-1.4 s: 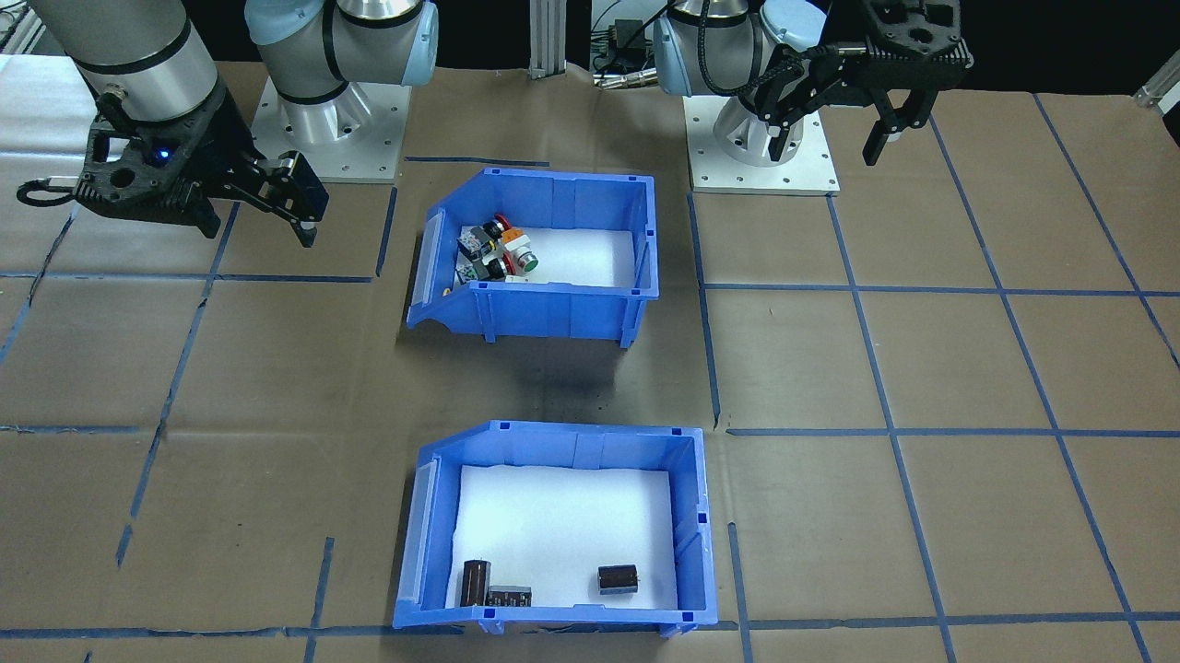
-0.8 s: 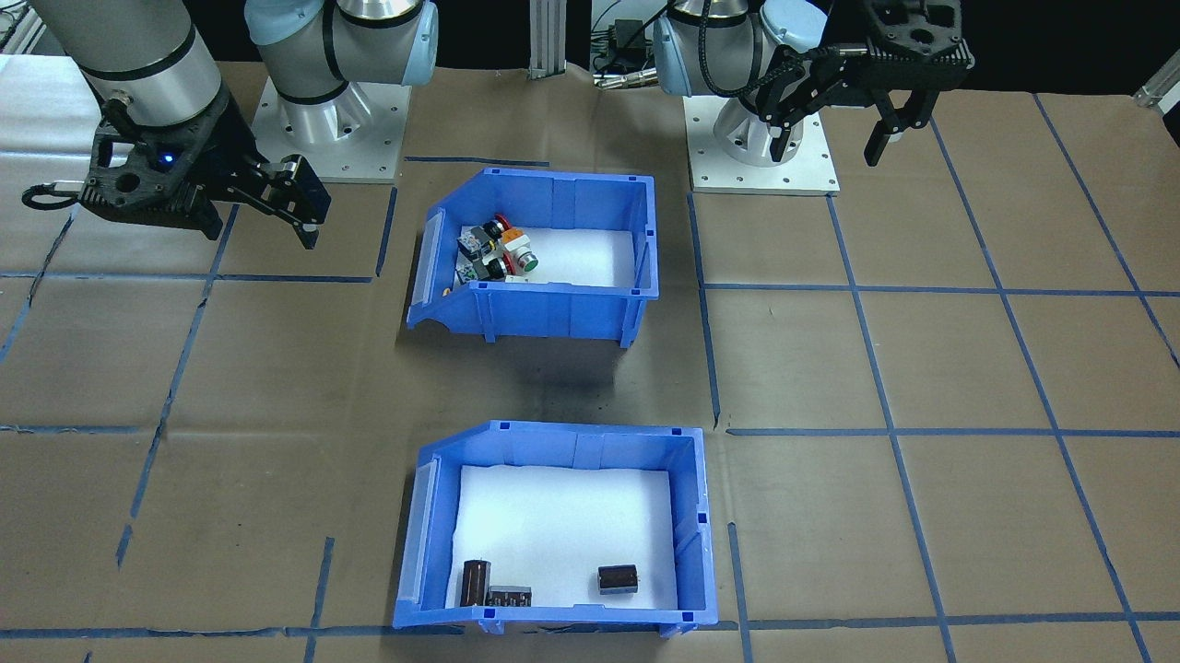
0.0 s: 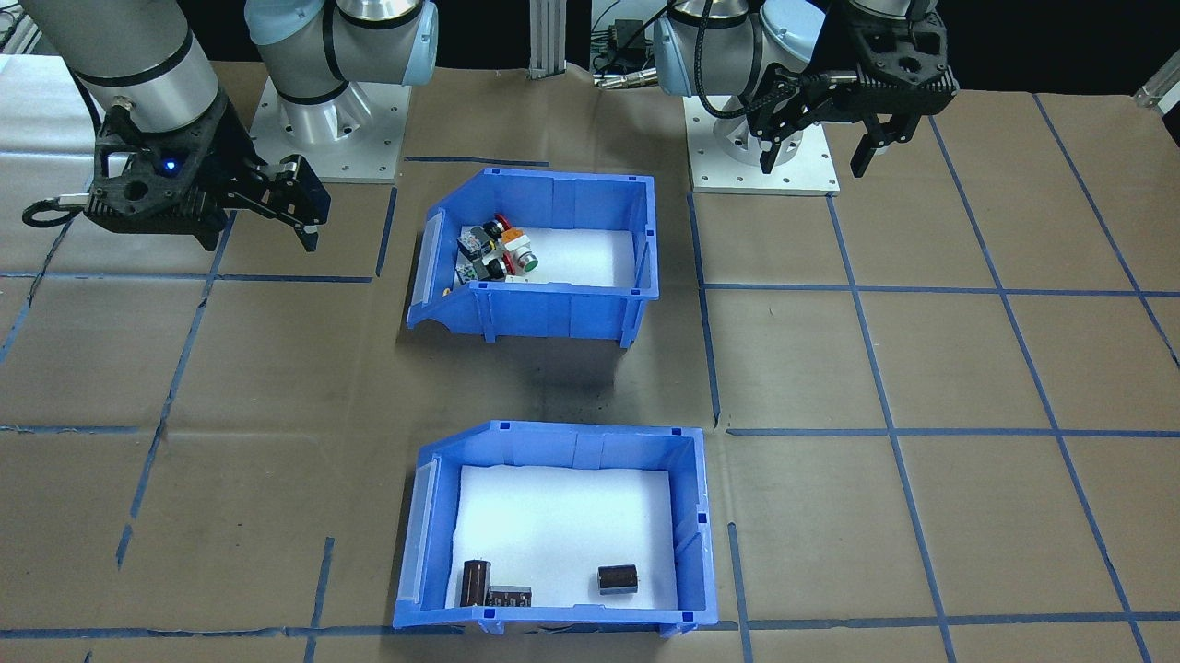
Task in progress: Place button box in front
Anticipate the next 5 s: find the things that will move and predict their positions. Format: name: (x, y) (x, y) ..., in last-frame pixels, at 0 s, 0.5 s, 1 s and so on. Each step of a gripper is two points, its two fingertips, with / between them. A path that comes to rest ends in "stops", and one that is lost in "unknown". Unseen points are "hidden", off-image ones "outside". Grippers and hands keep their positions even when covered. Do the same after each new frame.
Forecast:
blue bin with push buttons: (538, 256) (538, 256) (538, 256) (538, 256) (538, 256) (538, 256) (547, 256) (582, 257) (618, 258) (626, 326) (622, 405)
blue bin with black capacitors: (557, 527) (557, 527) (557, 527) (557, 527) (557, 527) (557, 527) (538, 532) (463, 553) (388, 574) (271, 525) (159, 463)
left gripper: (312, 250)/(210, 249) (342, 314)/(259, 321) (372, 377)/(307, 394) (412, 427)/(365, 450) (480, 438)/(450, 458) (548, 450)/(536, 466) (579, 463)/(579, 476) (500, 482)/(497, 496) (421, 501)/(416, 515) (278, 451)/(272, 464) (140, 388)/(133, 399)
right gripper: (765, 173)/(857, 177) (737, 175)/(818, 171) (709, 177)/(778, 166) (677, 179)/(733, 163) (637, 181)/(673, 167) (596, 183)/(613, 170) (575, 186)/(576, 175) (608, 192)/(609, 181) (642, 198)/(642, 187) (657, 260)/(659, 248) (661, 333)/(665, 320)

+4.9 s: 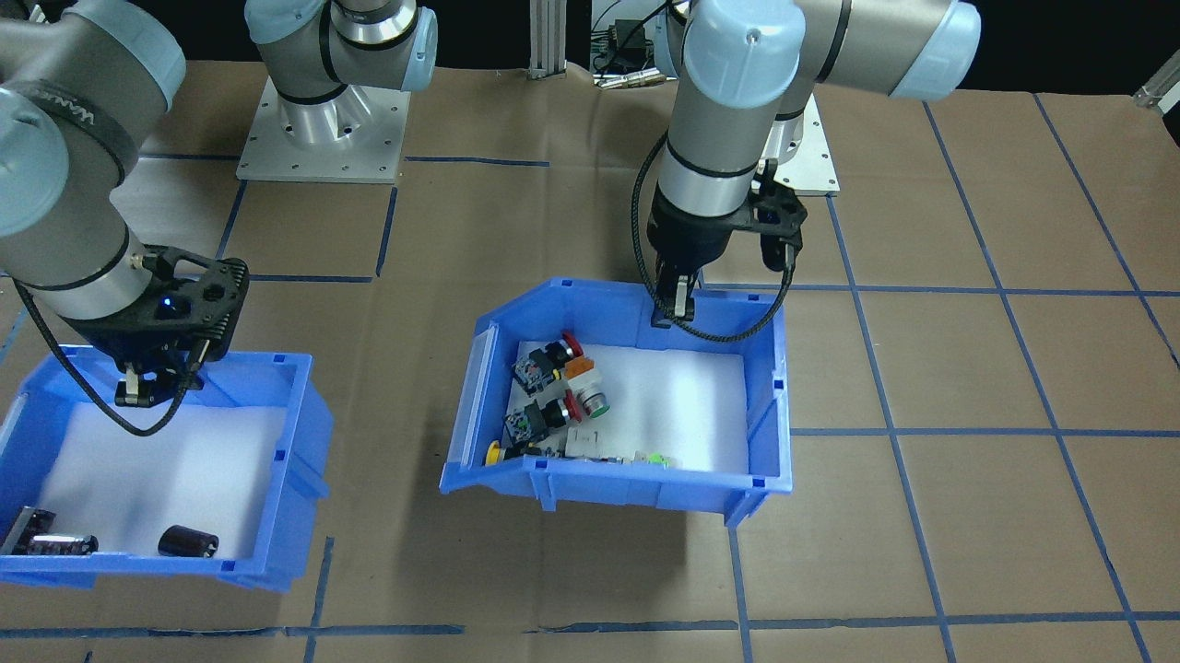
blue bin with push buttons: (627, 400) (594, 439) (562, 479) (529, 519) stops
blue bin with black capacitors: (160, 468) (154, 436) (147, 404) (140, 372) (167, 352) (195, 332) (231, 313) (290, 297) (370, 284) (462, 272) (491, 269)
left gripper: (142, 392)/(135, 403) (132, 360)/(124, 371) (121, 329)/(114, 340) (111, 297)/(103, 308) (145, 277)/(139, 288) (180, 258)/(174, 269) (225, 239)/(220, 250) (297, 222)/(293, 233) (382, 210)/(380, 221) (476, 202)/(476, 213) (489, 198)/(475, 219)
right gripper: (666, 326)/(669, 313) (634, 373)/(639, 360) (603, 420)/(608, 407) (572, 467)/(577, 454) (615, 413)/(633, 390) (659, 358)/(690, 325) (701, 302)/(750, 268) (738, 245)/(822, 235) (756, 211)/(854, 215) (762, 192)/(861, 201) (769, 189)/(869, 199)

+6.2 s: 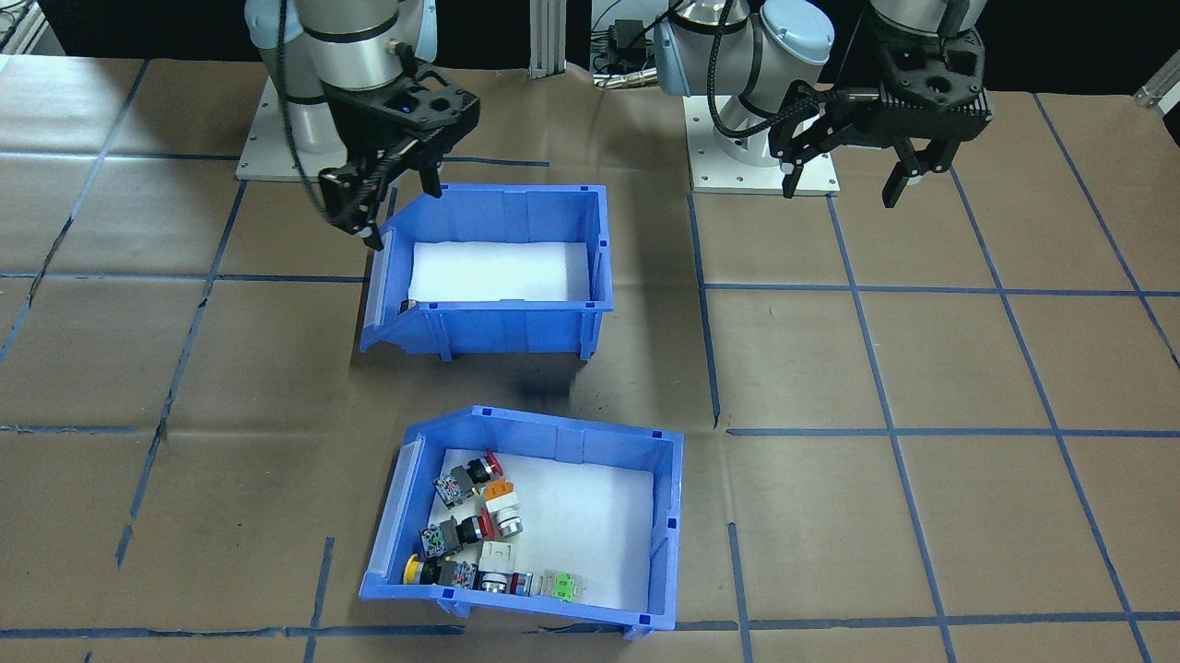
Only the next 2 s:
left gripper: (435, 195)/(376, 249) (387, 204)/(310, 233) (339, 214)/(243, 218) (323, 226)/(225, 223) (319, 234)/(221, 228)

